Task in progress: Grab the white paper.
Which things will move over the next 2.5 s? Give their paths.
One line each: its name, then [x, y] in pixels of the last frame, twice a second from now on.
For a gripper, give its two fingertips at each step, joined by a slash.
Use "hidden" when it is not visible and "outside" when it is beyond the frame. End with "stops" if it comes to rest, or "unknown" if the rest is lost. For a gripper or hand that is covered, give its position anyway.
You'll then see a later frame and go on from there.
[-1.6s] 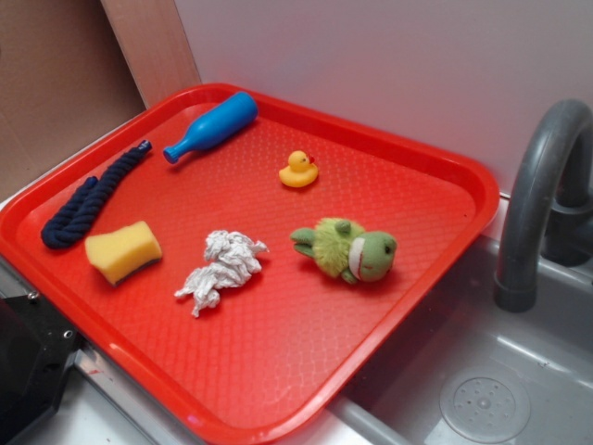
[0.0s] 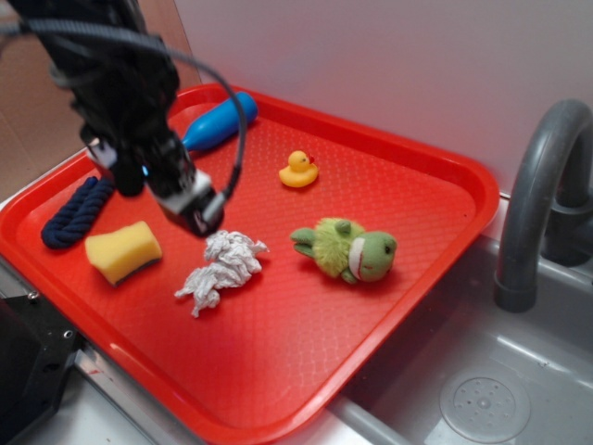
crumpled white paper: [222, 269] [222, 269] [228, 264] [209, 210] [166, 126] [132, 59]
black robot gripper: [208, 229]/[109, 172] [238, 289]/[142, 224] [267, 312]/[177, 253] [242, 255]/[174, 211] [186, 158]/[143, 127] [141, 81]/[118, 59]

